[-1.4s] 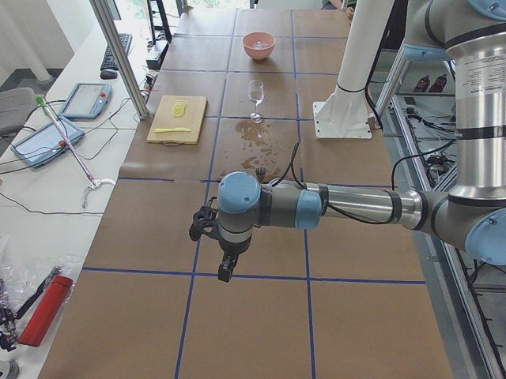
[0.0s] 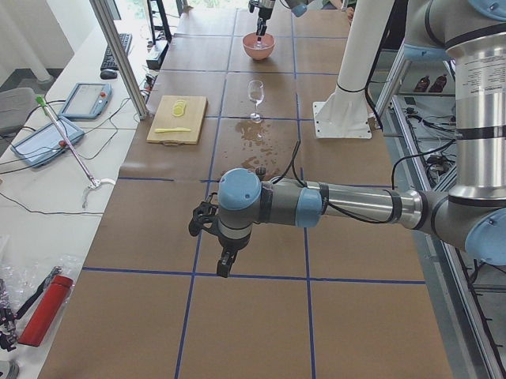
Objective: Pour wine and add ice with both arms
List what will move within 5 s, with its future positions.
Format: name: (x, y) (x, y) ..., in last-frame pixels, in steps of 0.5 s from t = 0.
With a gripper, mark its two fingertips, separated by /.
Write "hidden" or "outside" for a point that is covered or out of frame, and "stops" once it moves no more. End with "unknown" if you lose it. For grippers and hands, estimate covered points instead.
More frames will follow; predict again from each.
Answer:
clear ice cube: (260, 45) (260, 45) (260, 45) (260, 45) (259, 44) (258, 43) (255, 43) (250, 44) (247, 49) (253, 69) (256, 81)
robot's right gripper: (260, 40)/(259, 35) (262, 43)/(260, 38) (263, 45)/(261, 40) (263, 45)/(261, 40) (262, 45)/(261, 41) (261, 44)/(260, 42) (259, 38)/(258, 37) (250, 38)/(249, 36) (249, 48)/(249, 47) (256, 70)/(256, 68) (258, 82)/(258, 80)

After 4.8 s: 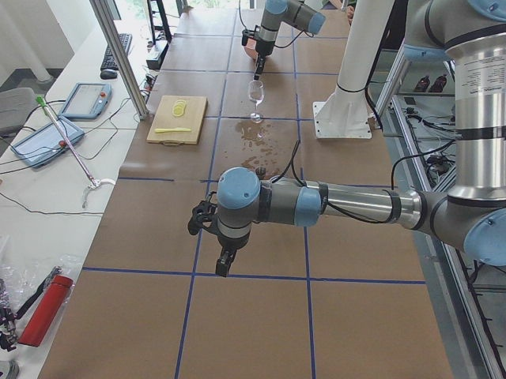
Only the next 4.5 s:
clear ice cube: (256, 80) (256, 83) (255, 87) (256, 92) (256, 97) stops
robot's left gripper: (225, 271)/(237, 244) (224, 271)/(237, 244) (224, 271)/(236, 243) (225, 273)/(237, 246) (230, 279)/(241, 250) (236, 284)/(246, 255) stops
robot's right gripper: (258, 79)/(258, 77) (257, 84)/(258, 81) (257, 85)/(257, 79) (245, 73)/(246, 62) (236, 45)/(233, 35) (239, 20)/(235, 12) (256, 6)/outside (267, 5)/outside stops

